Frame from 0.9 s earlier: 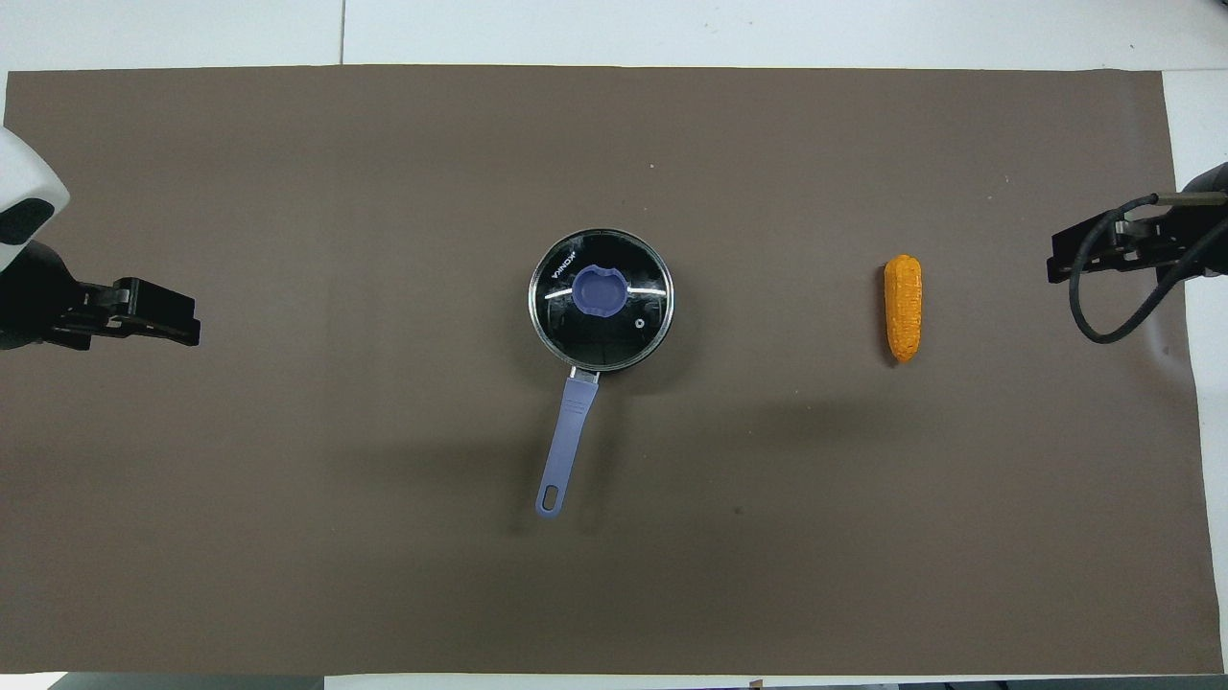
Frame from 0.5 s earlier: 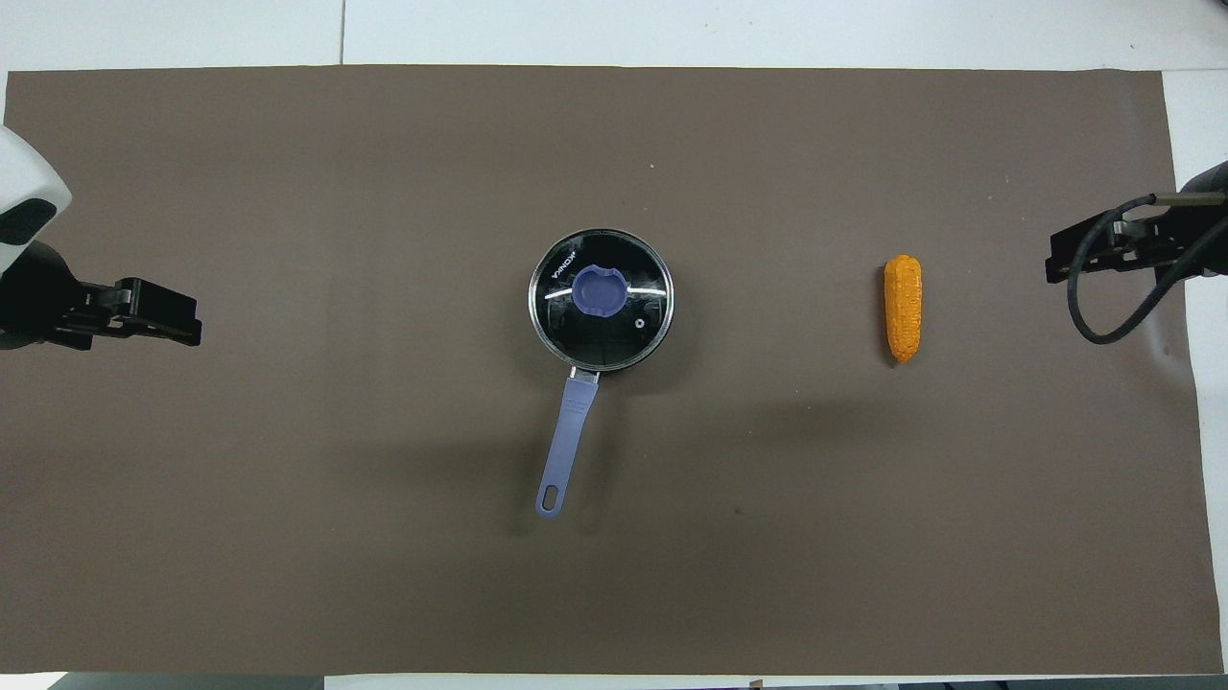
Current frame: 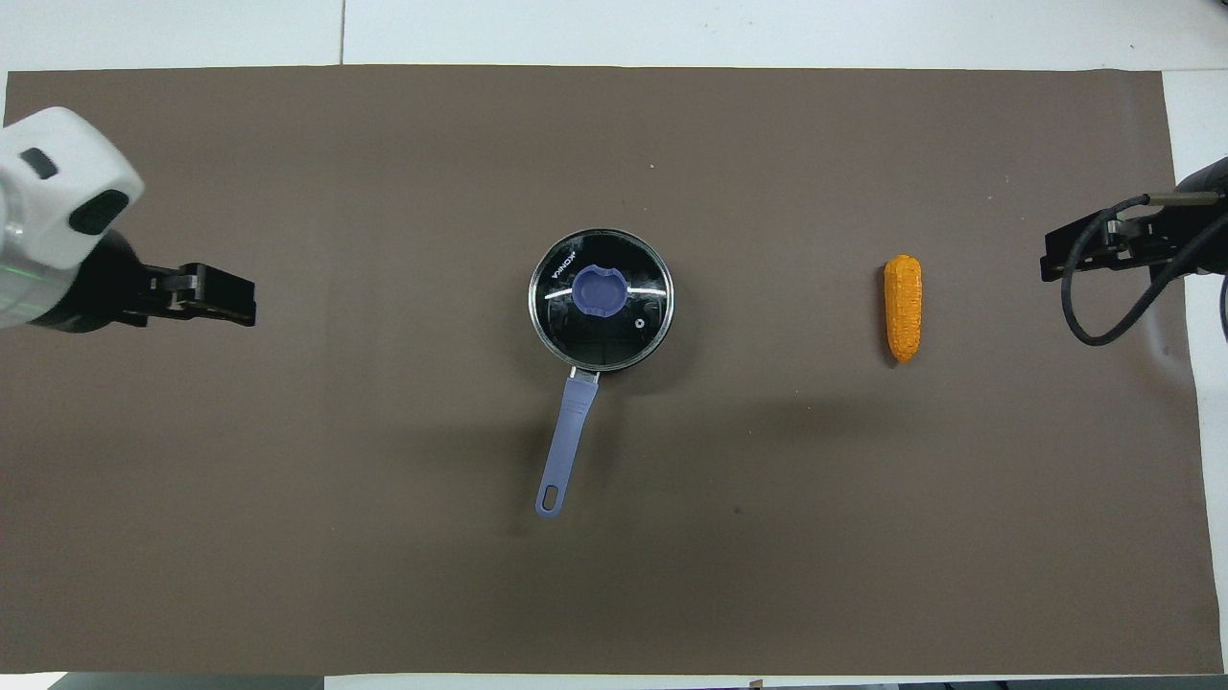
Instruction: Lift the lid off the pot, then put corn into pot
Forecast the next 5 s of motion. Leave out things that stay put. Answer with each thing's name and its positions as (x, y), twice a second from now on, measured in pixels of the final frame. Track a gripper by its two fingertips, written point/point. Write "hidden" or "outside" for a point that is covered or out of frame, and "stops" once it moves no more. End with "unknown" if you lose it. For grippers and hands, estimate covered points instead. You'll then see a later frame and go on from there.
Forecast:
glass lid with blue knob: (601, 299) (601, 299) (601, 299) (601, 299) (601, 299) (601, 299) (601, 299) (601, 299) (601, 298) (546, 276) (340, 254)
yellow corn cob: (902, 307) (902, 307) (902, 307) (902, 307) (902, 307) (902, 307) (911, 298) (910, 282) (887, 284) (862, 284) (727, 290)
robot's left gripper: (242, 311)/(140, 313) (485, 268)/(396, 279) (591, 263)/(510, 276) (624, 275)/(547, 286) (632, 275)/(556, 286) (640, 282)/(564, 291) (636, 286)/(561, 295) (626, 288)/(574, 294) (626, 288)/(574, 294) (589, 265)/(532, 276) (350, 221)/(290, 234)
robot's right gripper: (1151, 272)/(1049, 270) (990, 264)/(906, 268) (942, 302)/(871, 304) (924, 314)/(859, 313) (923, 314)/(865, 314) (910, 314)/(883, 315) (920, 312)/(891, 314) (932, 292)/(898, 297) (897, 297)/(861, 301) (889, 300)/(853, 303) (741, 310)/(706, 310)

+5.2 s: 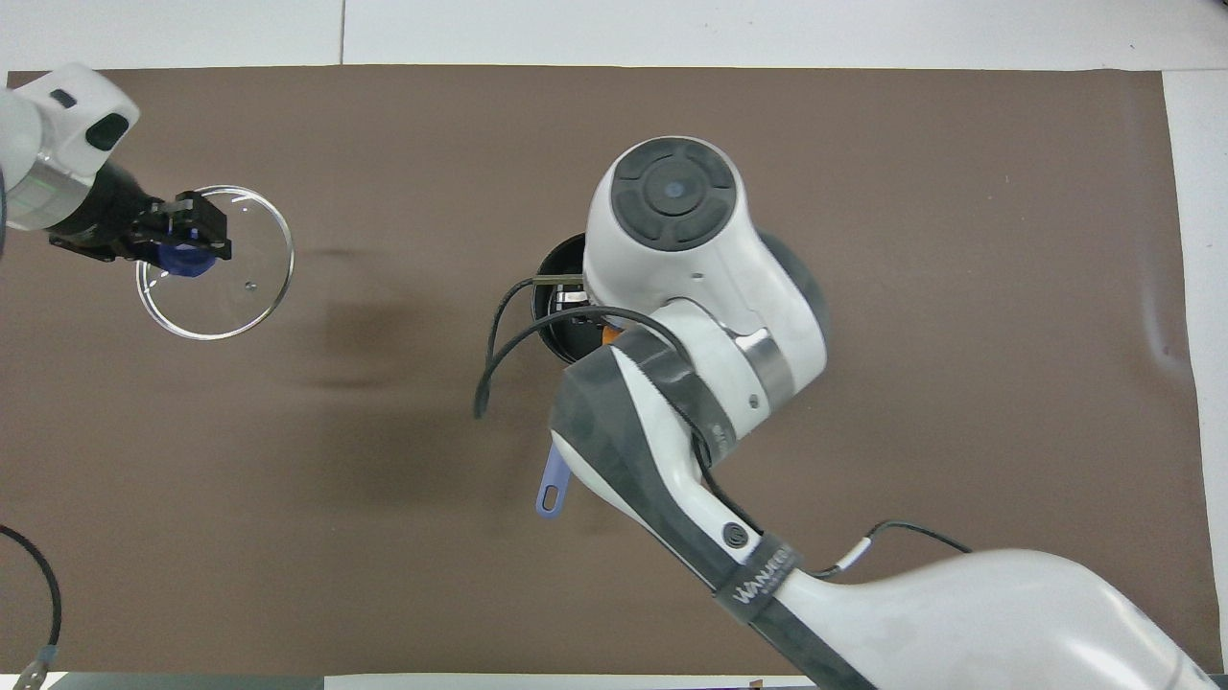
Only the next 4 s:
glass lid with blue knob: (215, 263) (192, 314) (210, 318) (221, 320) stops
robot's left gripper: (220, 249)/(165, 258) (193, 305)/(145, 312) (223, 312)/(177, 316) (217, 282)/(147, 286) (167, 254)/(82, 262) (145, 319)/(47, 328) (168, 327)/(65, 332) (159, 323)/(55, 329) (166, 319)/(64, 325)
robot's right gripper: (637, 322)/(603, 320) (620, 316)/(590, 315) (631, 312)/(598, 310) (680, 283)/(601, 280) (981, 259)/(877, 264) (1105, 296)/(1000, 298) (1114, 321)/(1010, 323) stops

